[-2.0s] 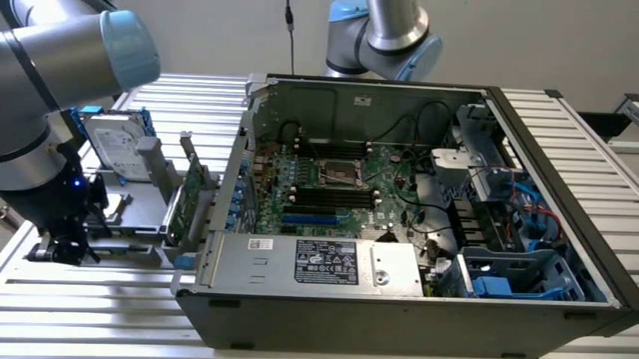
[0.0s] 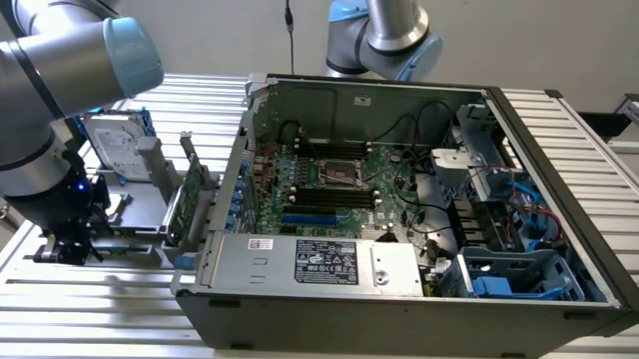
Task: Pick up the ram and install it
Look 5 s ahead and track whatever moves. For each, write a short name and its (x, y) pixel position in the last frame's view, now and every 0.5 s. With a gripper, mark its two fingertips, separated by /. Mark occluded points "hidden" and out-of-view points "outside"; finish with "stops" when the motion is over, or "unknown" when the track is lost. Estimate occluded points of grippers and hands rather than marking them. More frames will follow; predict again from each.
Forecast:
gripper: (105, 238)/(93, 262) (105, 238)/(94, 262) (105, 238)/(94, 263) (105, 242)/(96, 260) (105, 242)/(97, 260) (105, 244)/(98, 257) (105, 243)/(99, 257) (105, 243)/(99, 256) (104, 245)/(100, 255) stops

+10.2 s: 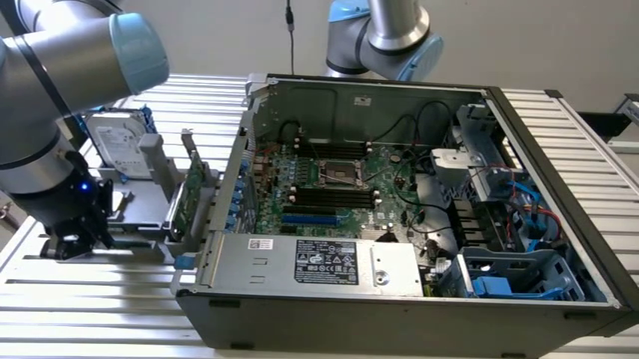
green RAM stick: (109, 244) (108, 243) (106, 241) (103, 236) (100, 231) (94, 224) (89, 216) (84, 209) (86, 199) (90, 189) (94, 179)
gripper: (104, 246)/(103, 248) (103, 244)/(102, 246) (102, 242)/(100, 245) (99, 239)/(98, 241) (96, 234)/(95, 236) (92, 228)/(91, 230) (87, 218)/(85, 221) (83, 207)/(81, 210) (83, 196)/(81, 198) (85, 184)/(83, 186) (88, 170)/(86, 173)

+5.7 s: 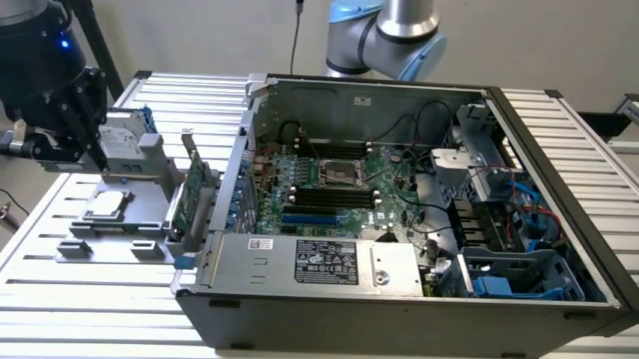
green RAM stick: (100, 166) (112, 164) (126, 162) (144, 161) (158, 159) (174, 157) (191, 155) (206, 154) (221, 153) (237, 151) (252, 150)
gripper: (99, 161)/(97, 164) (112, 159)/(110, 161) (128, 157)/(127, 159) (144, 156)/(143, 158) (161, 154)/(159, 156) (177, 152)/(176, 155) (193, 151)/(192, 153) (211, 150)/(210, 152) (225, 148)/(225, 151) (238, 147)/(237, 150) (250, 147)/(249, 149)

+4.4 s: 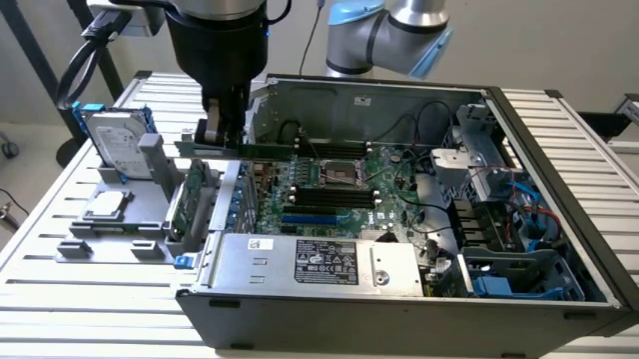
green RAM stick: (234, 152) (249, 151) (264, 150) (280, 149) (292, 145) (302, 140) (307, 132) (312, 125) (319, 120) (325, 122) (329, 125)
gripper: (235, 147)/(235, 150) (247, 147)/(246, 149) (264, 146)/(263, 149) (280, 146)/(279, 148) (294, 144)/(294, 147) (302, 138)/(302, 140) (307, 131)/(307, 133) (312, 124)/(311, 126) (318, 120)/(318, 121) (329, 121)/(329, 123) (333, 125)/(332, 126)

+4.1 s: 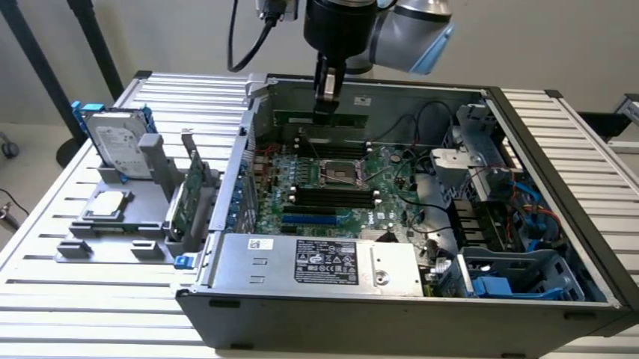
green RAM stick: (321, 119) (326, 122) (330, 126) (335, 129) (337, 131) (340, 133) (342, 134) (342, 136) (342, 139) (342, 141) (341, 146)
gripper: (320, 119)/(320, 121) (331, 122)/(331, 123) (333, 126)/(333, 127) (335, 129)/(335, 130) (340, 132)/(340, 134) (342, 135)/(342, 137) (342, 135)/(342, 137) (342, 135)/(342, 137) (342, 136)/(341, 138) (341, 141)/(341, 143) (341, 146)/(340, 148)

